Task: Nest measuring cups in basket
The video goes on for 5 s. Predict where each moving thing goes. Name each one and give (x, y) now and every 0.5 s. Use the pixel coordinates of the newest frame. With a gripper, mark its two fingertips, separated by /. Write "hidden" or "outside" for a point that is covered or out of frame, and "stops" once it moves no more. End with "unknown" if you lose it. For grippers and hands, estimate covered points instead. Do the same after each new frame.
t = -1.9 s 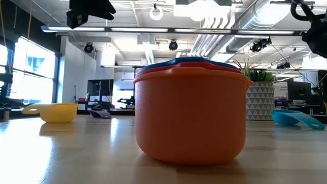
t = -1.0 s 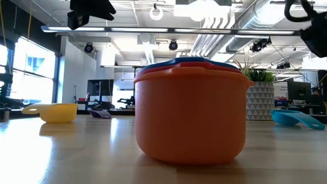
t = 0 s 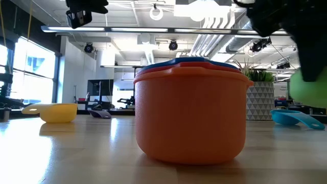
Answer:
green measuring cup: (315, 88) (259, 72) (214, 44) (195, 10) (193, 6) (193, 18) (191, 28) (194, 35) (189, 45) (186, 49) (187, 80)
robot's left gripper: (108, 11)/(108, 5) (110, 14)/(112, 9) (111, 15)/(114, 10) (113, 18)/(116, 13) stops
robot's right gripper: (307, 83)/(307, 83) (247, 76)/(247, 76) (213, 38)/(213, 38) outside outside (217, 39)/(217, 39) (222, 48)/(222, 48) (230, 64)/(230, 64) (231, 65)/(220, 59) (227, 65)/(216, 57) (225, 64)/(214, 57)

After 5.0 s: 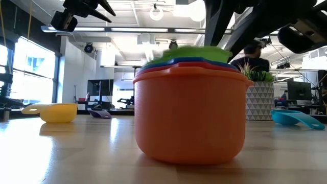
green measuring cup: (187, 80) (187, 82) (186, 85) stops
robot's left gripper: (112, 20)/(115, 15) (112, 20)/(115, 15) (111, 19)/(113, 14) (105, 13)/(106, 7) (100, 8)/(99, 2) (100, 9)/(99, 2) (100, 9)/(101, 2) stops
robot's right gripper: (225, 64)/(214, 57) (224, 51)/(213, 45) (205, 49)/(196, 45) (180, 54)/(178, 54) (185, 10)/(183, 19) outside outside/(203, 6) (208, 39)/(196, 45) (230, 42)/(205, 50) (238, 57)/(213, 63) (238, 80)/(213, 83)

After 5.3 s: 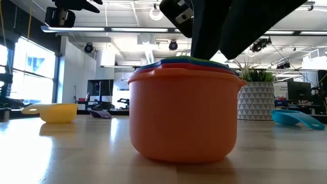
orange measuring cup: (183, 114) (181, 114) (169, 111) (157, 107) (158, 103) (159, 99) (159, 97) (156, 104) (152, 111) stops
red measuring cup: (183, 104) (180, 104) (170, 94) (159, 83) (160, 84) (160, 86) (160, 88) (156, 95) (152, 101) stops
dark blue measuring cup: (183, 97) (180, 97) (170, 86) (160, 76) (161, 77) (162, 79) (161, 81) (156, 88) (152, 94) stops
green measuring cup: (183, 88) (180, 88) (171, 76) (162, 63) (164, 63) (165, 63) (167, 64) (167, 65) (167, 67) (175, 86) (183, 105)
robot's left gripper: (100, 10)/(102, 4) (100, 10)/(102, 4) (99, 11)/(101, 5) (99, 12)/(100, 6) (99, 12)/(100, 6) (99, 12)/(100, 6) (99, 12)/(100, 6) (98, 13)/(100, 7) (97, 14)/(99, 8) (96, 17)/(97, 11) (87, 27)/(89, 22)
robot's right gripper: (231, 57)/(206, 63) (223, 75)/(205, 79) (214, 80)/(213, 80) (180, 48)/(180, 49) (196, 46)/(195, 46) (189, 46)/(187, 49) (183, 45)/(183, 45) (181, 21)/(181, 21) (166, 40)/(166, 40) (179, 97)/(179, 97) (177, 100)/(177, 100)

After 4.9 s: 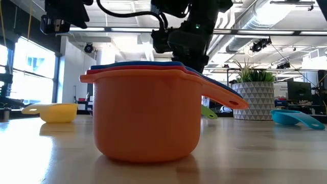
green measuring cup: (183, 104) (182, 108) (184, 111) stops
robot's left gripper: (88, 26)/(89, 21) (86, 26)/(87, 21) (80, 33)/(81, 29) (79, 44)/(80, 41) (78, 49)/(79, 45) (76, 48)/(77, 44) (63, 63)/(66, 61) (51, 64)/(55, 63) (41, 47)/(45, 45) (48, 45)/(52, 43) (48, 45)/(52, 42)
robot's right gripper: (177, 100)/(177, 100) (176, 100)/(177, 100) (157, 71)/(160, 74) (153, 28)/(157, 32) outside outside (166, 5)/(167, 12) (141, 25)/(143, 30) (115, 24)/(118, 29) (104, 35)/(107, 39) (84, 56)/(88, 60)

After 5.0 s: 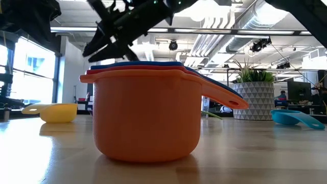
yellow measuring cup: (54, 112) (54, 112) (54, 112) (54, 112) (54, 112) (56, 111) (60, 109) (70, 98) (96, 66) (133, 34) (145, 31)
robot's left gripper: (48, 45)/(52, 42) (49, 45)/(53, 43) (49, 44)/(53, 41) (55, 36)/(57, 33) stops
robot's right gripper: (84, 56)/(88, 60) (77, 89)/(82, 93) (76, 79)/(80, 84) (79, 53)/(86, 61) (74, 79)/(83, 86) (73, 96)/(83, 101) (72, 108)/(81, 113) (78, 109)/(78, 109) (99, 76)/(99, 77) (120, 49)/(120, 49) (128, 34)/(128, 34)

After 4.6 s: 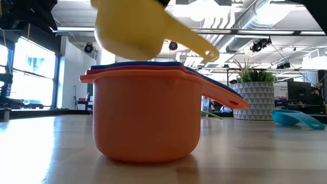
orange measuring cup: (152, 112) (152, 112) (152, 113) (153, 113) (153, 113) (153, 113) (157, 105) (164, 112) stops
red measuring cup: (151, 103) (151, 103) (151, 103) (152, 104) (152, 104) (152, 104) (157, 96) (163, 104) stops
dark blue measuring cup: (151, 96) (151, 96) (151, 96) (152, 96) (152, 97) (152, 97) (157, 90) (163, 97) stops
yellow measuring cup: (140, 28) (147, 32) (152, 40) (150, 64) (149, 81) (149, 84) (156, 79) (160, 86) (161, 88) stops
robot's right gripper: (122, 44)/(122, 44) (127, 37)/(127, 37) (129, 59)/(129, 59) (130, 65)/(125, 66) (132, 58)/(125, 60) (175, 46)/(170, 52) (179, 74)/(177, 78) (191, 65)/(189, 72) (184, 62)/(181, 71) (164, 66)/(163, 74) (162, 59)/(162, 62)

